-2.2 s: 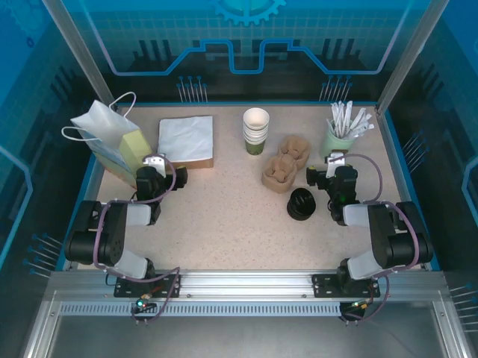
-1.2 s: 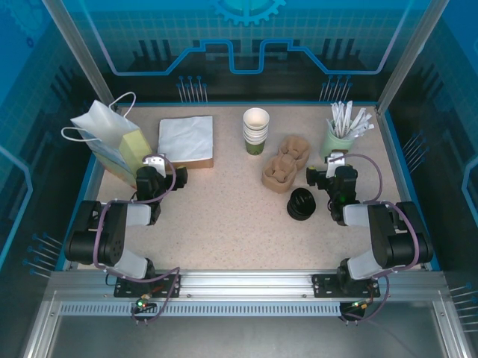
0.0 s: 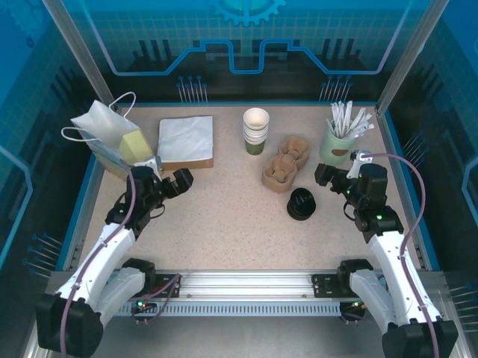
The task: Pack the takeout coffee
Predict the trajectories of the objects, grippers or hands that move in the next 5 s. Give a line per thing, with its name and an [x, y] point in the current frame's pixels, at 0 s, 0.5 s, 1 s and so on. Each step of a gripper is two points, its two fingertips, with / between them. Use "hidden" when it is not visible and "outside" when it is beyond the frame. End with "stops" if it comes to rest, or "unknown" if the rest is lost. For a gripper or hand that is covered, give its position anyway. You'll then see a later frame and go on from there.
green paper cup: [255, 125] [255, 125] [255, 125] [255, 125] [255, 124] [254, 118] [261, 134] [267, 167] [261, 196] [261, 200] [261, 201]
robot's left gripper: [167, 182]/[188, 173] [184, 191]/[200, 179] [195, 194]/[211, 182] [196, 193]/[213, 181] [197, 192]/[214, 180] [196, 189]/[213, 177] [196, 182]/[212, 170] [200, 183]/[215, 172] [204, 186]/[219, 174] stops
robot's right gripper: [322, 166]/[347, 171] [292, 143]/[311, 150] [270, 115]/[282, 120] [265, 114]/[271, 118] [266, 117]/[267, 118] [266, 112]/[266, 112] [277, 102]/[277, 102] [284, 167]/[284, 167] [275, 188]/[275, 188] [272, 191]/[274, 191] [279, 189]/[289, 189]

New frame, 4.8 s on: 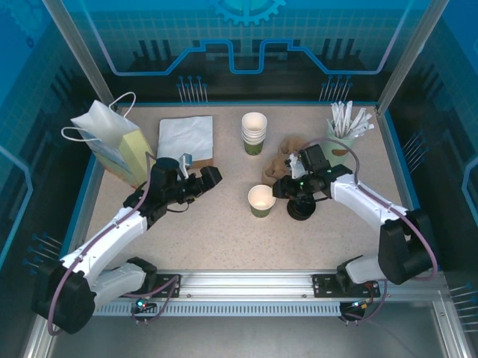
black plastic lid: [302, 200] [302, 200] [302, 200] [303, 199] [301, 190] [294, 175] [285, 174] [275, 173] [271, 173] [269, 175] [267, 179]
robot's left gripper: [206, 187]/[221, 176] [207, 185]/[223, 174] [207, 185]/[223, 174] [207, 184]/[223, 173] [210, 170]/[225, 164] [241, 156]/[250, 184] [261, 153]/[266, 185] [270, 154]/[273, 184] [271, 157]/[273, 185] [272, 160]/[273, 185] [265, 166]/[266, 189]
robot's right gripper: [273, 193]/[281, 194] [288, 193]/[298, 194] [288, 200]/[296, 201] [290, 202]/[294, 203] [294, 190]/[296, 190] [291, 163]/[292, 163] [281, 170]/[281, 170] [275, 173]/[275, 173] [273, 171]/[273, 171] [272, 172]/[272, 172] [281, 169]/[283, 169]

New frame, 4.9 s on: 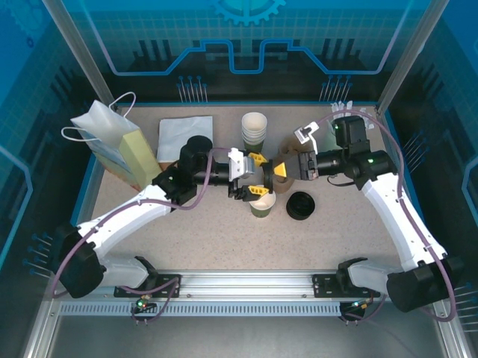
black plastic lid: [268, 176] [264, 190] [260, 198] stops
robot's left gripper: [267, 166]/[268, 189] [264, 175]/[263, 197] [264, 187]/[259, 206] [261, 188]/[255, 206] [264, 188]/[257, 205] [264, 189]/[258, 206] [265, 188]/[257, 209] [268, 187]/[260, 211] [252, 177]/[252, 204] [230, 178]/[247, 188] [243, 187]/[257, 186]
robot's right gripper: [276, 171]/[277, 171] [306, 185]/[322, 185] [323, 190]/[348, 193] [323, 192]/[350, 195] [322, 192]/[349, 196] [321, 191]/[349, 195] [321, 191]/[348, 195] [318, 192]/[345, 195] [308, 192]/[326, 195] [280, 195]/[297, 196] [272, 198]/[286, 199]

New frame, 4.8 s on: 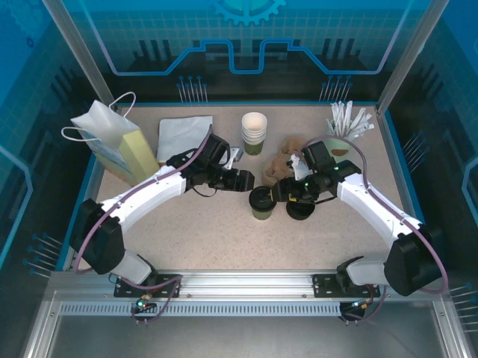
robot's left gripper: [236, 184]/[252, 185] [246, 191]/[260, 190] [252, 195]/[262, 195] [253, 195]/[261, 196] [252, 196]/[259, 196] [252, 196]/[259, 196] [250, 188]/[262, 189] [245, 196]/[258, 197] [247, 199]/[258, 200] [249, 200]/[257, 200] [245, 198]/[259, 198]
robot's right gripper: [273, 197]/[289, 198] [271, 200]/[284, 201] [272, 199]/[282, 200] [273, 200]/[281, 201] [272, 201]/[280, 202] [272, 201]/[280, 201] [271, 200]/[280, 201] [269, 198]/[281, 199] [272, 204]/[281, 205] [272, 205]/[280, 206] [272, 201]/[286, 201]

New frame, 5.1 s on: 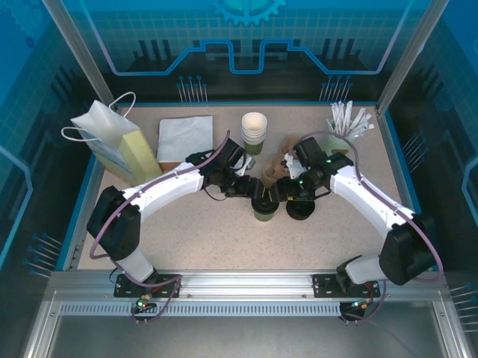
green paper cup: [264, 205] [264, 205] [264, 205] [264, 205] [264, 205] [269, 203] [283, 196] [322, 174] stops
black plastic lid: [264, 201] [264, 201] [264, 201] [264, 201] [264, 201] [269, 199] [283, 192] [325, 170] [323, 166] stops
robot's left gripper: [245, 195]/[260, 195] [225, 178]/[244, 177] [203, 180]/[227, 176] [201, 181]/[224, 177] [200, 181]/[224, 177] [200, 181]/[224, 176] [198, 181]/[222, 176] [194, 178]/[218, 174] stops
robot's right gripper: [273, 198]/[288, 198] [277, 188]/[300, 185] [257, 205]/[280, 193] [258, 210]/[280, 196] [256, 213]/[278, 198] [255, 212]/[274, 199] [272, 202]/[293, 192] [314, 176]/[337, 174] [310, 171]/[332, 169] stops

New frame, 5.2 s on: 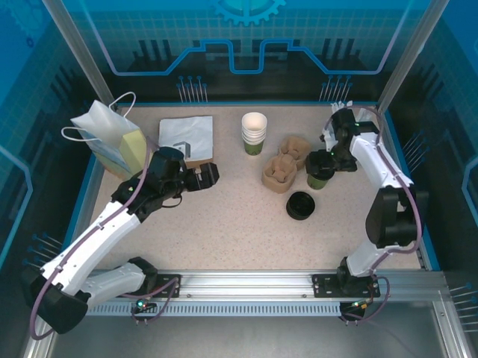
paper bag with handles: [119, 147] [119, 147] [119, 147] [119, 147] [120, 147] [128, 143] [142, 136] [185, 150] [219, 168] [227, 174] [227, 175]
robot's left gripper: [189, 176]/[214, 171] [171, 173]/[197, 163] [114, 163]/[135, 140] [101, 159]/[114, 139] [104, 150]/[111, 139] [106, 145]/[106, 145] [110, 143]/[111, 143] [160, 158]/[160, 158] [197, 170]/[198, 170] [206, 175]/[207, 175] [194, 175]/[210, 170]
robot's right gripper: [311, 172]/[337, 171] [321, 171]/[348, 171] [323, 173]/[351, 174] [326, 176]/[355, 176] [327, 179]/[356, 180] [327, 179]/[355, 180] [321, 180]/[349, 181] [313, 169]/[333, 174] [308, 168]/[324, 176] [298, 170]/[312, 177] [288, 170]/[301, 176]

